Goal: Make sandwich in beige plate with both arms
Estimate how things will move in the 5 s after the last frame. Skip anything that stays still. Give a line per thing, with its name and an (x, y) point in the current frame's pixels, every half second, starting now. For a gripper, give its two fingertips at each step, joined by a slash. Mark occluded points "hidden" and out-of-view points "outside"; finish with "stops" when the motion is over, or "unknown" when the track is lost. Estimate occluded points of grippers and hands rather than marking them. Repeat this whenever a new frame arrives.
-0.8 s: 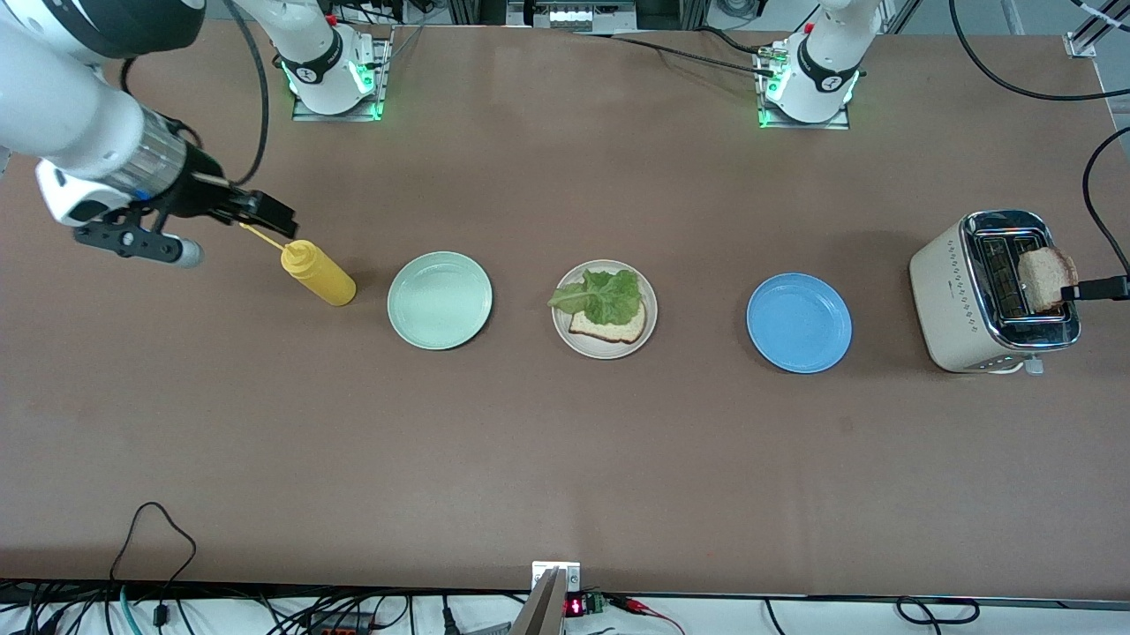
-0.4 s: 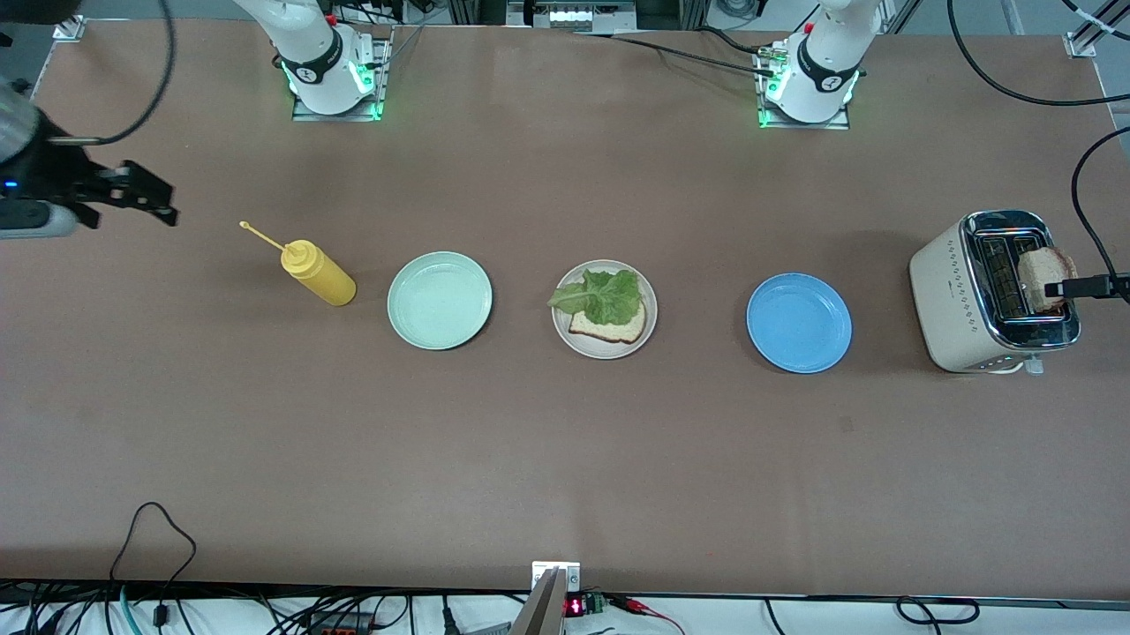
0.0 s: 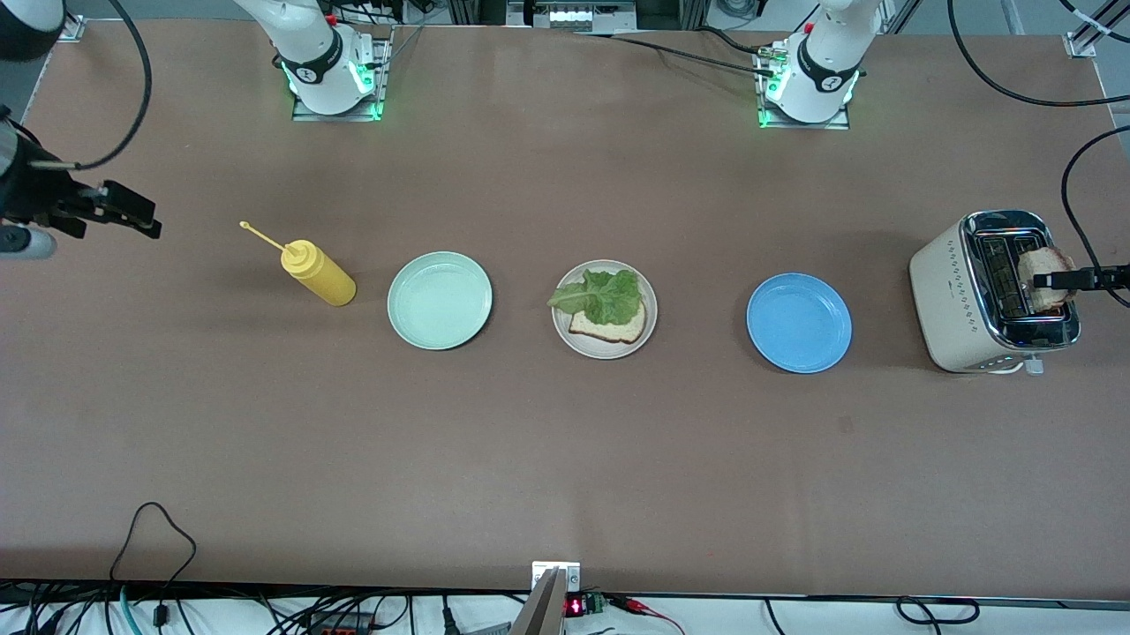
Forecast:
toasted bread slice: (1045, 279) (1044, 278) (1064, 267) (952, 226) (775, 249) (644, 275) (614, 301) (610, 296) (605, 291) stops
robot's left gripper: (1036, 281)/(1074, 279) (1044, 278)/(1052, 278) (1091, 255)/(1097, 256) (1043, 198)/(1049, 202) (791, 243)/(795, 247) (641, 269)/(644, 270) (630, 294)/(632, 295) (628, 290)/(630, 291) (614, 267)/(615, 268) (619, 281)/(620, 282) (618, 284)/(619, 286)
robot's right gripper: (87, 232)/(155, 232) (102, 244)/(169, 243) (113, 242)/(182, 239) stops

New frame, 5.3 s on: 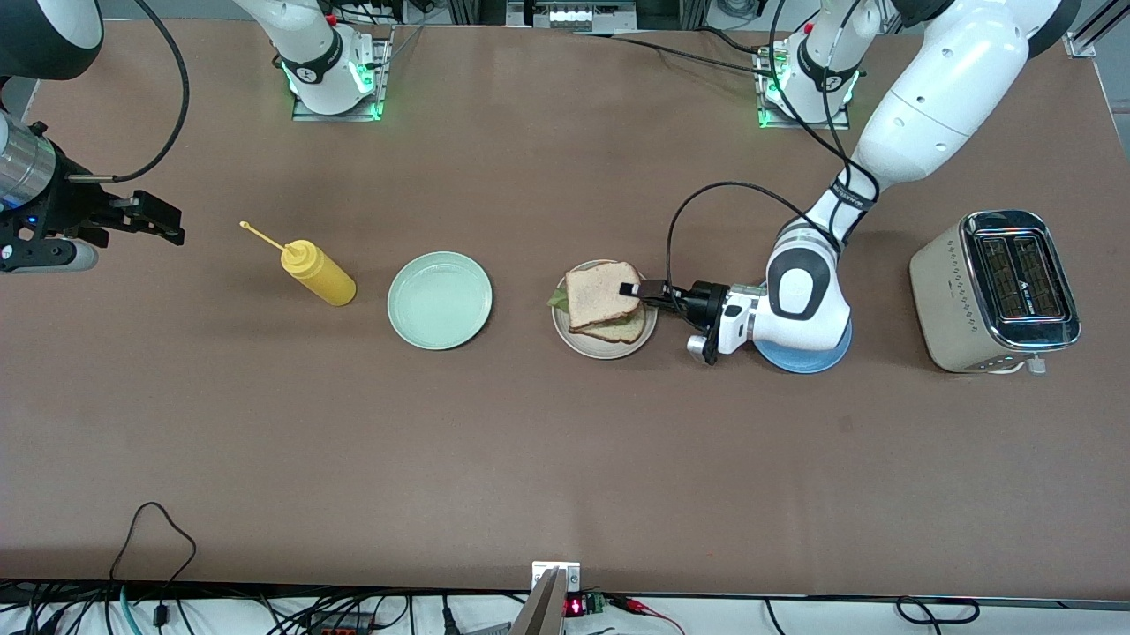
robot's left gripper: (619, 289)/(620, 291) (621, 299)/(623, 301) (627, 298)/(638, 310) (644, 296)/(655, 312) (669, 292)/(684, 312) (711, 290)/(744, 315) (779, 312)/(824, 339) (877, 320)/(935, 337) (962, 258)/(1033, 261) (965, 243)/(1035, 245) (945, 213)/(1015, 216)

